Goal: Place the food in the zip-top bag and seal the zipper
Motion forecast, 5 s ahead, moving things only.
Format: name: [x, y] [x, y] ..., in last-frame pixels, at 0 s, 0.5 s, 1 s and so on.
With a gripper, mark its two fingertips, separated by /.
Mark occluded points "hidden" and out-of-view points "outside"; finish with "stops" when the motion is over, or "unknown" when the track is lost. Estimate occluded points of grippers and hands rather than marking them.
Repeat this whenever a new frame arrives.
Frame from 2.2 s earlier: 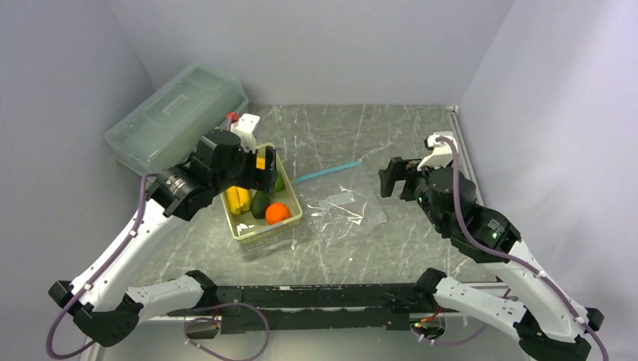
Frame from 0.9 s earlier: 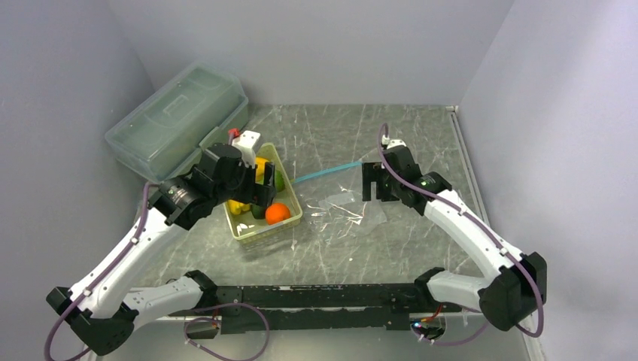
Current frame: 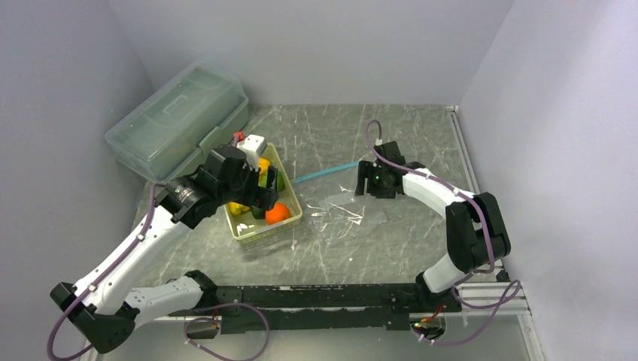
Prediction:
clear zip-top bag with blue zipper: [341, 203] [341, 203] [342, 203] [344, 199] [356, 194] [363, 194] [367, 195] stops
robot's left gripper: [248, 187]/[277, 196] [249, 189]/[277, 198] [248, 189]/[277, 198] [249, 190]/[278, 199] [267, 188]/[294, 195] [285, 164]/[307, 169] [311, 160]/[322, 159] [335, 157]/[343, 157] [343, 162]/[349, 162] [348, 166]/[352, 166] [351, 166]/[352, 166]
robot's right gripper: [357, 193]/[376, 196] [360, 195]/[373, 197] [366, 198]/[366, 198] [368, 188]/[368, 188] [377, 186]/[377, 186] [385, 187]/[385, 187] stops

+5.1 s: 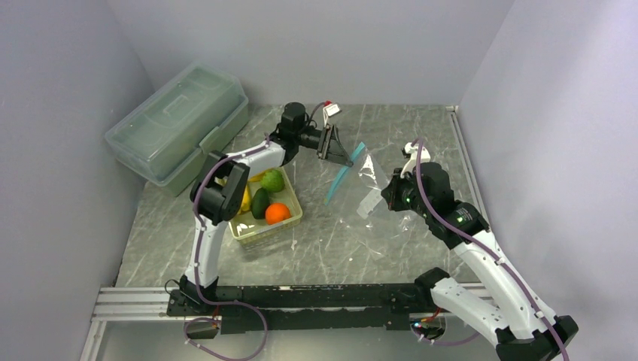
clear zip-top bag with blue zipper: [370, 197] [365, 203] [359, 205] [354, 208] [348, 199] [338, 195] [333, 206] [334, 211] [334, 214] [337, 213] [344, 215]
robot's left gripper: [352, 165]/[352, 166] [350, 171]/[350, 171] [348, 173]/[348, 173] [346, 176]/[346, 176] [338, 165]/[338, 165] [328, 163]/[328, 163] [315, 172]/[315, 172] [312, 176]/[312, 176] [310, 180]/[310, 180] [312, 180]/[313, 179] [298, 181]/[325, 170]
robot's right gripper: [383, 192]/[383, 192] [384, 192]/[384, 192] [384, 192]/[387, 192] [379, 195]/[394, 194] [358, 199]/[376, 196] [335, 198]/[357, 192] [314, 192]/[337, 185] [307, 192]/[329, 186] [313, 192]/[324, 189] [326, 192]/[326, 192] [340, 201]/[340, 201]

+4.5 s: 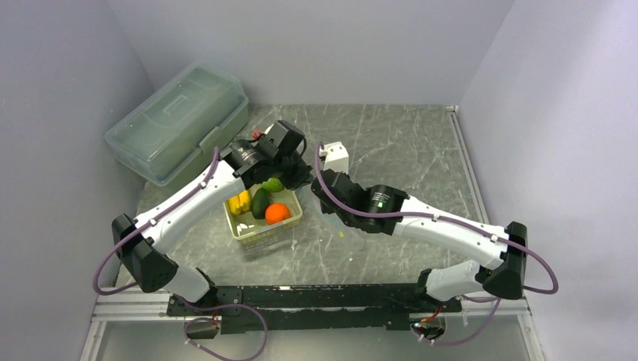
clear zip-top bag with blue zipper: [337, 212] [344, 214] [347, 221] [352, 237] [355, 244] stops
robot's left gripper: [312, 180]/[313, 179] [297, 182]/[324, 170] [292, 171]/[318, 178] [305, 189]/[317, 212] [314, 207]/[319, 229] [322, 213]/[326, 232] [323, 209]/[327, 229] [325, 212]/[328, 229] [328, 214]/[331, 228] [327, 215]/[330, 232] [326, 218]/[328, 235]
robot's right gripper: [325, 191]/[325, 191] [340, 200]/[340, 200] [342, 209]/[342, 209] [341, 226]/[341, 226] [339, 231]/[339, 231] [337, 233]/[337, 233] [337, 234]/[337, 233] [336, 233]/[336, 233] [337, 232]/[337, 232] [341, 233]/[341, 233] [340, 229]/[340, 228]

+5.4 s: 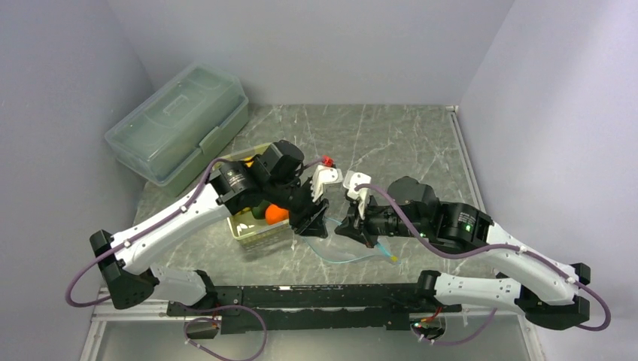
clear zip-top bag with blue zipper: [348, 241] [347, 238] [346, 232] [342, 228] [337, 234] [336, 232] [335, 227] [334, 221] [324, 207] [308, 172] hidden
robot's left gripper: [325, 223]/[327, 236] [331, 225]/[331, 226] [331, 225]/[331, 225] [326, 222]/[326, 222] [327, 217]/[329, 232] [337, 214]/[339, 228] [345, 218]/[345, 222] [345, 213]/[345, 213] [335, 196]/[335, 196] [303, 151]/[303, 151] [257, 125]/[257, 125]
robot's right gripper: [336, 230]/[336, 230] [334, 227]/[334, 227] [342, 224]/[347, 216] [354, 228]/[355, 226] [351, 229]/[351, 229] [351, 229]/[351, 229] [353, 233]/[353, 233] [356, 231]/[365, 218] [370, 194]/[392, 177] [365, 177]/[394, 166] [325, 178]/[351, 168]

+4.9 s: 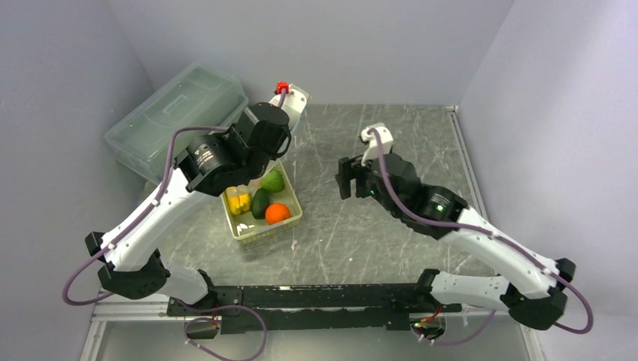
clear zip-top bag with blue zipper: [291, 138] hidden hidden hidden hidden hidden hidden [301, 156] [295, 174] [291, 177] [287, 182]
pale yellow plastic basket: [258, 195] [258, 195] [258, 195] [258, 196] [265, 196] [308, 185] [343, 185] [360, 188] stops
orange fruit: [278, 213] [278, 213] [278, 213] [278, 213] [288, 213] [326, 209] [358, 212] [371, 216] stops
dark green avocado: [260, 204] [260, 204] [260, 204] [260, 204] [268, 204] [309, 196] [342, 197] [358, 199] stops
round light green fruit: [272, 182] [272, 182] [272, 182] [272, 182] [278, 181] [320, 175] [357, 178] [376, 184] stops
yellow bell pepper: hidden hidden [258, 169] [258, 169] [263, 166] [306, 160] [347, 160] [368, 164] stops
yellow bananas: [237, 192] [237, 192] [237, 192] [237, 193] [244, 196] [286, 184] [322, 181] [340, 180] stops
robot's left gripper: [268, 129]/[268, 129] [238, 134]/[238, 134] [218, 144]/[218, 144] [215, 148]/[215, 148] [216, 147]/[216, 147] [234, 144]/[234, 144] [270, 137]/[270, 137] [288, 143]/[288, 143] [291, 160]/[291, 160] [294, 170]/[294, 170] [297, 176]/[297, 176]
robot's right gripper: [337, 175]/[363, 166] [301, 189]/[323, 180] [287, 195]/[303, 189] [287, 196]/[294, 193] [295, 195]/[296, 194] [339, 190]/[340, 190] [378, 196]/[378, 196] [390, 203]/[392, 204] [386, 190]/[396, 192] [359, 172]/[359, 172] [326, 170]/[326, 170]

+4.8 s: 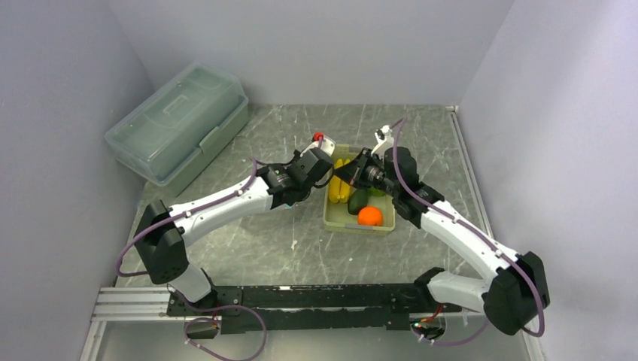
clear zip-top bag with blue zipper: [288, 180] [285, 184] [282, 187] [278, 186] [272, 181] [275, 186] [281, 191] stops
robot's right gripper: [335, 171]/[335, 171] [318, 168]/[318, 168] [307, 171]/[307, 171] [296, 171]/[311, 179] [290, 174]/[309, 183] [297, 171]/[316, 178] [318, 178]/[341, 183] [342, 191]/[370, 191] [358, 206]/[387, 205] [359, 212]/[388, 213] [357, 216]/[385, 217]

